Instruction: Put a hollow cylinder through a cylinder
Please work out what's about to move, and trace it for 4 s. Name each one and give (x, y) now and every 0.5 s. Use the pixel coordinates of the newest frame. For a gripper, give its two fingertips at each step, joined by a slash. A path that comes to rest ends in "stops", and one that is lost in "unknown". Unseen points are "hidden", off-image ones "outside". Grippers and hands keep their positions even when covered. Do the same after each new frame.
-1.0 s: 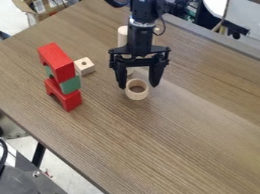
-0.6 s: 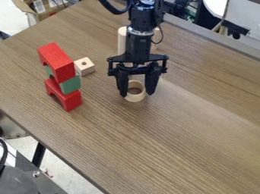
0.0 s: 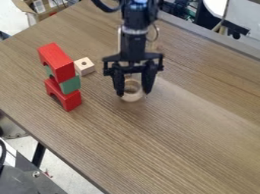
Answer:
wooden ring: (132, 90) (137, 52) (139, 27) (136, 28) (132, 25) (129, 26) (127, 41) (125, 68) (126, 69)
black robot gripper: (120, 96)/(147, 94) (123, 58)/(153, 55) (125, 33)/(155, 30) (123, 33)/(153, 31) (120, 29)/(148, 27) (117, 31)/(146, 29) (116, 33)/(145, 30) (114, 34)/(146, 32) (114, 34)/(146, 32)

